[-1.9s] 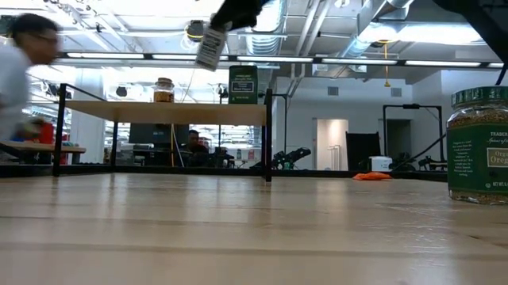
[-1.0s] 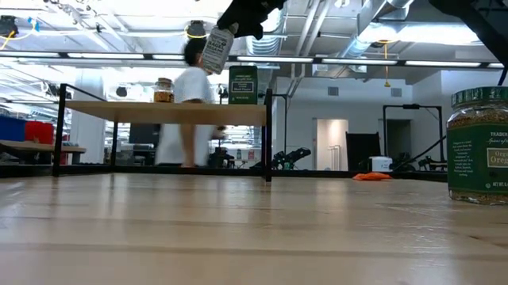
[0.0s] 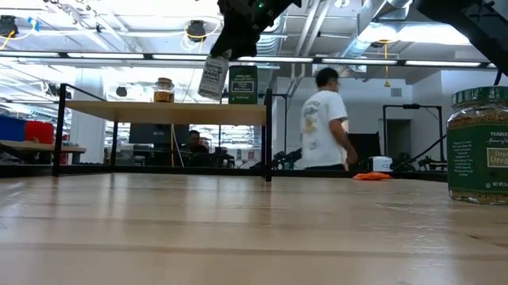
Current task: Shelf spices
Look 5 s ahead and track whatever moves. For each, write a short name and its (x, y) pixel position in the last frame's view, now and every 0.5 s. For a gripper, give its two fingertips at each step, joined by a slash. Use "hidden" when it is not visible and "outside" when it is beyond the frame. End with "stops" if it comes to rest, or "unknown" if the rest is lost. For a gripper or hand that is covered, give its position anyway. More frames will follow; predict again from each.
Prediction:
robot's left gripper: outside outside outside outside (155, 20)/(155, 20) (161, 27)/(161, 27) stops
robot's right gripper: (211, 54)/(215, 62) (209, 53)/(215, 63) (206, 42)/(212, 52) (211, 22)/(212, 32) (224, 33)/(224, 34) (227, 46)/(227, 46) (223, 57)/(223, 57) (225, 59)/(225, 59) (227, 60)/(227, 60) (221, 64)/(221, 64) (218, 63)/(218, 63)

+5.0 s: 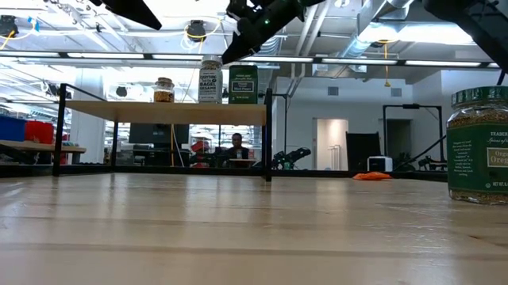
robot's left gripper: (161, 27)/(161, 27) (161, 27)/(161, 27) (161, 27)/(161, 28) (160, 27)/(161, 28) (160, 28)/(160, 28) (160, 25)/(160, 26) outside (175, 2)/(175, 2) (163, 50)/(163, 50) outside (235, 9)/(235, 9)
robot's right gripper: (218, 63)/(218, 63) (214, 60)/(214, 60) (215, 61)/(215, 61) (212, 59)/(212, 59) (231, 53)/(231, 53) (271, 40)/(271, 40) (318, 24)/(318, 24) (331, 12)/(331, 12) (316, 33)/(316, 33) (370, 66)/(370, 66) (468, 68)/(466, 69)

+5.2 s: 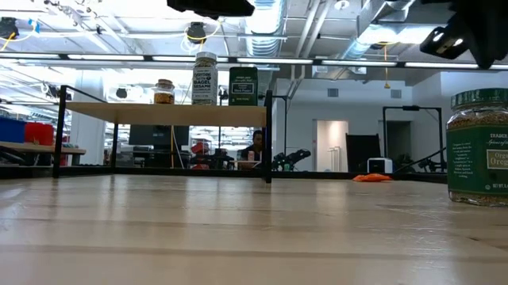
green-lidded oregano jar: (482, 146) (484, 146) (464, 159) (431, 179) (431, 179) (428, 179) (398, 178) (328, 176) (321, 176) (317, 176) (296, 175)
robot's left gripper: (251, 10)/(251, 10) (258, 22)/(258, 22) (262, 22)/(262, 22) (261, 24)/(261, 24) (275, 73)/(275, 73) (300, 92)/(300, 92) (298, 103)/(298, 103) (275, 135)/(275, 135) (260, 149)/(260, 149) (250, 157)/(250, 157) (224, 160)/(224, 160)
robot's right gripper: (498, 58)/(487, 65) outside/(467, 100) outside/(470, 126) (484, 125)/(451, 135) (467, 152)/(451, 150) (463, 160)/(459, 162) (411, 179)/(409, 179) (342, 158)/(341, 158) (347, 147)/(347, 147) (314, 169)/(313, 169) (275, 163)/(273, 163)

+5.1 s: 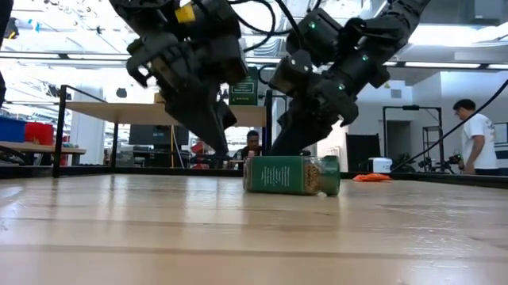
green-lidded oregano jar: (291, 175) (291, 175) (291, 175) (291, 176) (303, 176) (309, 176) stops
robot's left gripper: (222, 151)/(222, 151) (262, 100)/(261, 99) (277, 109)/(273, 101) (283, 122)/(276, 116) (289, 155)/(281, 148) (296, 154)/(288, 147) (299, 149)/(289, 143) (297, 150)/(287, 144) (298, 150)/(286, 144) (298, 151)/(287, 146) (299, 153)/(288, 152)
robot's right gripper: (270, 160)/(268, 161) (297, 104)/(295, 105) (344, 66)/(342, 68) (348, 75)/(346, 77) (349, 77)/(347, 80) (350, 76)/(348, 79) (350, 76)/(348, 79) (354, 90)/(352, 92) (353, 92)/(351, 94) (349, 89)/(347, 91) (353, 86)/(350, 88)

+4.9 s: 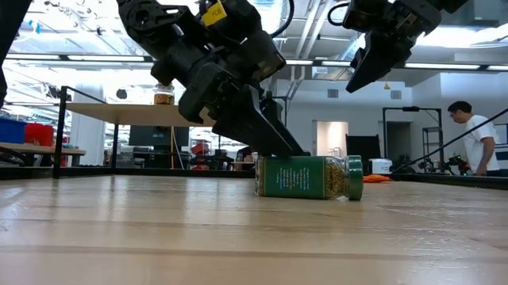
green-lidded oregano jar: (310, 177) (314, 177) (317, 178) (320, 169) (319, 123) (263, 47) hidden hidden hidden hidden hidden
robot's left gripper: (299, 153)/(288, 151) (297, 155)/(287, 155) (306, 198)/(296, 204) (311, 196)/(303, 199) (308, 136)/(303, 142) (252, 41)/(251, 60) outside/(247, 16) outside outside outside outside
robot's right gripper: (351, 87)/(349, 89) (359, 80)/(356, 83) (356, 79)/(353, 82) (356, 79)/(353, 82) (358, 78)/(355, 81) (333, 59)/(331, 63) outside/(307, 2) outside outside outside outside

